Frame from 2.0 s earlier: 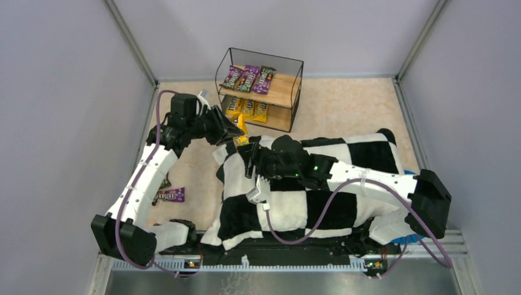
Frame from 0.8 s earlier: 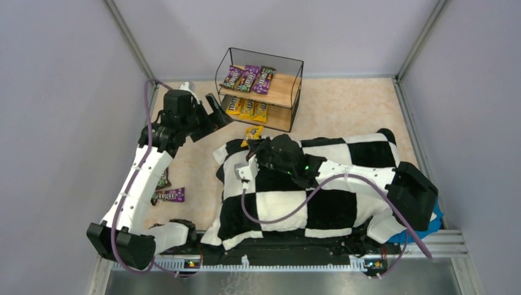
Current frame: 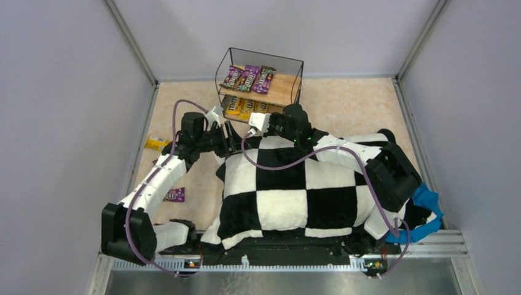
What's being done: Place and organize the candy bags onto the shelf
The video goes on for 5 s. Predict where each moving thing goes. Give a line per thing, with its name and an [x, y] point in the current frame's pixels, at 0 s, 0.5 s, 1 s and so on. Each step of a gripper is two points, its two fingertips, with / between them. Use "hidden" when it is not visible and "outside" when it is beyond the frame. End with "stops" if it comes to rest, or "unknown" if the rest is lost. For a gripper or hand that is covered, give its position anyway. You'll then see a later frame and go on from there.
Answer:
robot's left gripper: [243, 150]/[251, 147] [252, 145]/[256, 142] [253, 156]/[257, 154] [253, 156]/[257, 154] [253, 156]/[257, 154] [252, 156]/[257, 154] [250, 155]/[256, 152] [228, 146]/[241, 141] [184, 154]/[197, 140] [157, 154]/[165, 136] [154, 152]/[161, 139]
robot's right gripper: [262, 117]/[262, 117] [265, 116]/[265, 116] [269, 116]/[269, 115] [272, 117]/[272, 116] [269, 112]/[269, 111] [269, 124]/[269, 112] [262, 136]/[264, 113] [261, 125]/[278, 107] [277, 145]/[293, 131] [287, 146]/[305, 131] [287, 145]/[306, 130]

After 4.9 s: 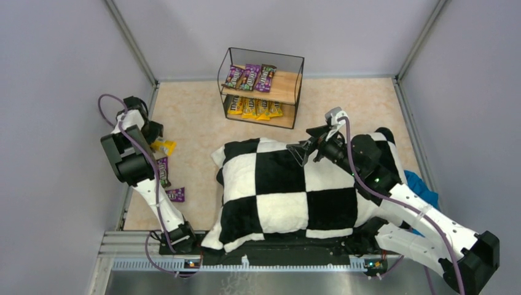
yellow candy bag: [162, 146] [171, 140] [185, 130] [211, 133] [224, 133] [227, 136] [227, 136] [232, 134] [250, 125] hidden hidden
robot's left gripper: [154, 152]/[161, 138] [162, 146]/[165, 139] [180, 131]/[181, 123] [209, 133]/[209, 126] [226, 137]/[226, 130] [227, 136]/[226, 131] [226, 136]/[225, 130] [227, 142]/[225, 127] [226, 152]/[231, 140] [248, 146]/[250, 143] [258, 161]/[260, 158]
robot's right gripper: [287, 144]/[306, 130] [284, 145]/[303, 131] [277, 143]/[295, 131] [240, 157]/[255, 144] [226, 148]/[233, 141] [230, 143]/[236, 139] [229, 144]/[233, 142] [231, 142]/[232, 141] [263, 138]/[263, 137] [279, 127]/[279, 126] [281, 120]/[281, 120]

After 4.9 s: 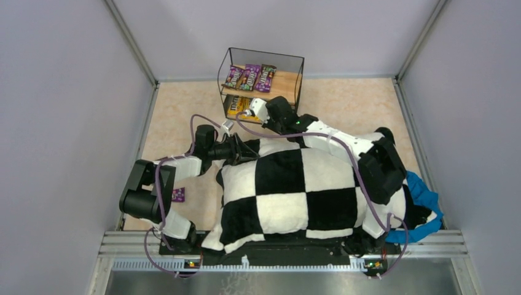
purple candy bag: [169, 195] [169, 195] [169, 195] [169, 195] [169, 195] [169, 195] [169, 195] [170, 194] [172, 188] [174, 181] [195, 157]
robot's left gripper: [258, 160]/[260, 157] [259, 161]/[261, 159] [259, 161]/[261, 159] [258, 161]/[260, 159] [255, 159]/[258, 157] [222, 148]/[236, 143] [162, 189]/[174, 169] [144, 203]/[150, 181] [148, 201]/[151, 188] [156, 191]/[156, 191] [173, 157]/[173, 157]
robot's right gripper: [280, 122]/[280, 122] [284, 119]/[284, 119] [287, 109]/[287, 109] [282, 116]/[286, 108] [274, 130]/[281, 117] [263, 142]/[274, 129] [261, 138]/[278, 127] [262, 143]/[279, 132] [260, 142]/[277, 131] [259, 142]/[277, 132] [254, 146]/[271, 136]

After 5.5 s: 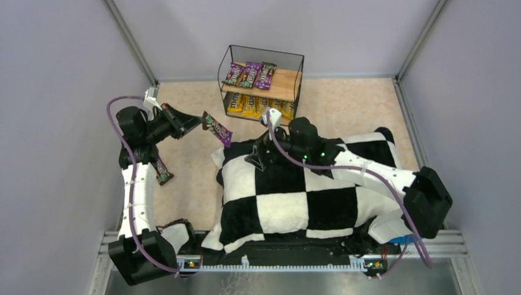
purple candy bag: [217, 129] [239, 134] [239, 133] [233, 130] [236, 127] [241, 130] [245, 131] [248, 134] [253, 124] [270, 82] hidden
robot's left gripper: [203, 118]/[203, 118] [226, 117]/[226, 117] [227, 116]/[227, 116] [228, 113]/[228, 113] [229, 109]/[229, 109] [231, 108]/[231, 108] [232, 110]/[232, 110] [233, 114]/[233, 114] [222, 132]/[223, 118] [206, 151]/[216, 140] [204, 156]/[217, 149]
robot's right gripper: [245, 158]/[258, 139] [263, 164]/[271, 134] [251, 155]/[257, 133] [240, 148]/[250, 128] [237, 146]/[247, 126] [239, 143]/[248, 128] [244, 145]/[252, 132] [250, 141]/[253, 137] [256, 131]/[258, 129] [270, 88]/[272, 86] [269, 72]/[270, 70]

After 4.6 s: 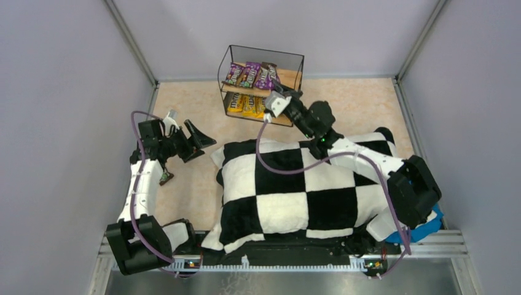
purple candy bag: [160, 170] [160, 170] [160, 170] [160, 170] [160, 170] [160, 170] [160, 170] [160, 170] [160, 170] [176, 164] [198, 146]
robot's left gripper: [205, 151]/[215, 141] [204, 158]/[217, 151] [204, 158]/[218, 152] [208, 159]/[221, 153] [213, 161]/[227, 156] [212, 161]/[226, 155] [173, 161]/[189, 146] [150, 174]/[164, 157] [156, 174]/[164, 165] [171, 171]/[176, 163] [197, 147]/[203, 140]
robot's right gripper: [270, 83]/[272, 81] [270, 72]/[271, 70] [273, 75]/[274, 73] [275, 76]/[277, 69] [272, 94]/[279, 75] [269, 120]/[284, 97] [273, 126]/[293, 111] [272, 134]/[290, 121] [274, 132]/[293, 119] [271, 132]/[291, 121] [264, 144]/[281, 125]

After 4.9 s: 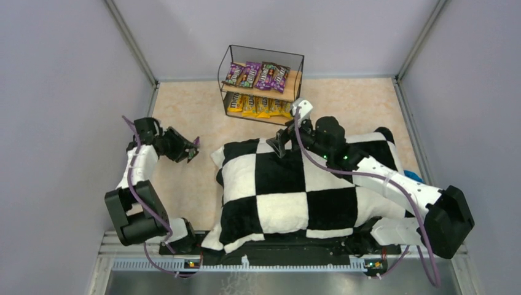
purple candy bag: [194, 149] [220, 133] [235, 137] [239, 139] [236, 145] [229, 140] [225, 137] [225, 137] [225, 137] [228, 137] [223, 132]
robot's left gripper: [192, 153]/[197, 146] [214, 134]/[219, 130] [230, 138]/[236, 134] [233, 140]/[238, 137] [235, 141]/[241, 138] [223, 141]/[238, 135] [205, 146]/[215, 136] [206, 145]/[213, 136] [210, 133]/[215, 127] [216, 131]/[216, 131] [212, 121]/[212, 121]
robot's right gripper: [267, 140]/[284, 124] [251, 157]/[260, 129] [235, 154]/[233, 137] [234, 149]/[232, 141] [240, 164]/[236, 150] [237, 157]/[236, 143] [253, 156]/[260, 138] [256, 156]/[265, 139] [256, 157]/[265, 139] [257, 158]/[265, 140] [253, 159]/[261, 141]

